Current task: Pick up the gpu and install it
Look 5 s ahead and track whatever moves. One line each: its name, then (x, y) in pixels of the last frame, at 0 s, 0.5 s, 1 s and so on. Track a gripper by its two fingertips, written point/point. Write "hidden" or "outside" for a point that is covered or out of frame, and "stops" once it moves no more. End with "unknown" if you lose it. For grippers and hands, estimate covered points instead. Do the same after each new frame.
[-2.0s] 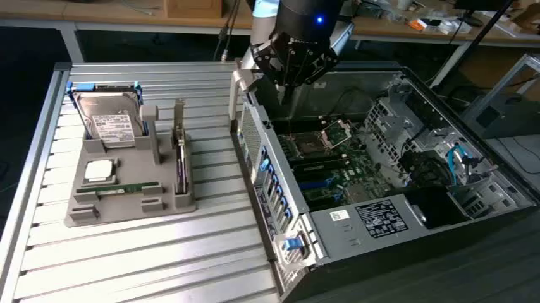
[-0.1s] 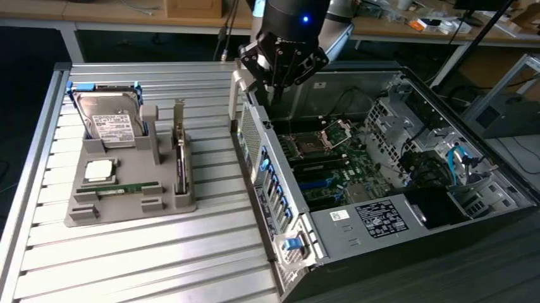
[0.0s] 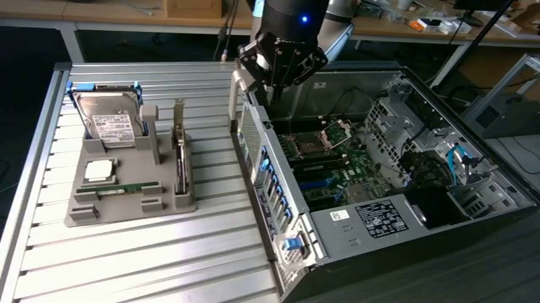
gripper: (277, 102)/(277, 102) (275, 102)/(275, 102) (274, 102)/(273, 102) (272, 102)/(271, 102) (269, 102)/(269, 102) (268, 103)/(267, 103) (265, 103)/(265, 103) (263, 103)/(263, 103) (261, 103)/(260, 103) (259, 103)/(258, 103) (256, 103)/(256, 103)

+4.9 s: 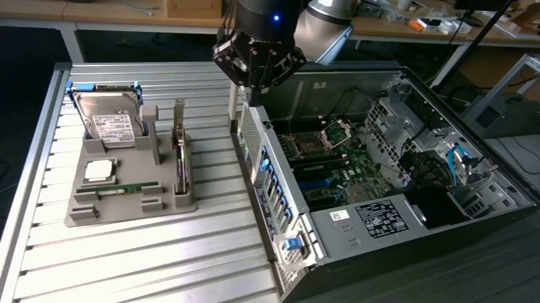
gripper: (257, 103)/(256, 103) (254, 104)/(254, 104) (252, 104)/(252, 104) (250, 104)/(250, 104) (248, 104)/(247, 104) (245, 104)/(245, 104) (243, 104)/(243, 104) (241, 104)/(241, 104) (239, 105)/(239, 105) (236, 105)/(236, 105) (233, 105)/(233, 105)

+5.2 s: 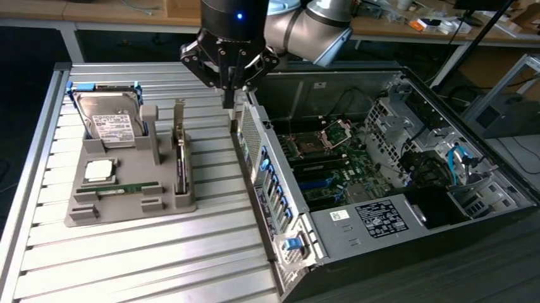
gripper: (232, 105)/(232, 105) (228, 105)/(228, 105) (225, 106)/(225, 106) (222, 106)/(222, 106) (218, 106)/(218, 106) (215, 106)/(215, 106) (211, 107)/(211, 107) (207, 107)/(206, 107) (201, 107)/(201, 107) (196, 108)/(196, 108) (193, 108)/(193, 108)

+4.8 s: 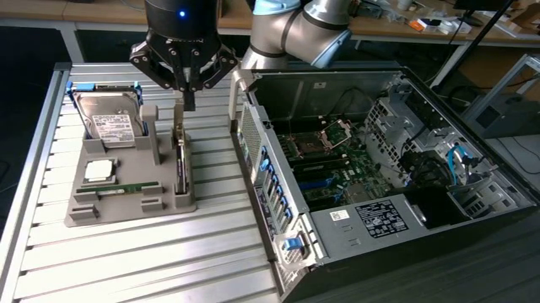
gripper: (194, 108)/(194, 108) (193, 108)/(192, 108) (193, 108)/(192, 108) (193, 108)/(192, 108) (196, 108)/(189, 108) (203, 107)/(181, 108) (206, 107)/(179, 108) (205, 108)/(178, 109) (204, 111)/(178, 112) stops

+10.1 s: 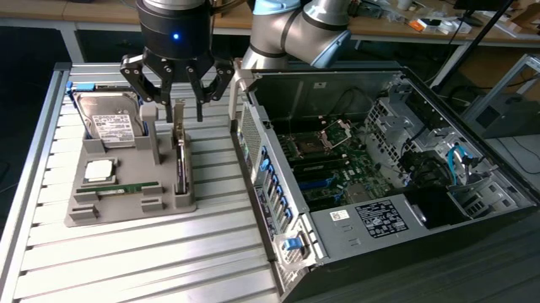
gripper: (203, 118)/(177, 119) (202, 119)/(176, 120) (202, 120)/(176, 121) (201, 121)/(176, 122) (200, 122)/(174, 123) (199, 123)/(173, 124) (199, 124)/(173, 125) (199, 126)/(173, 127) stops

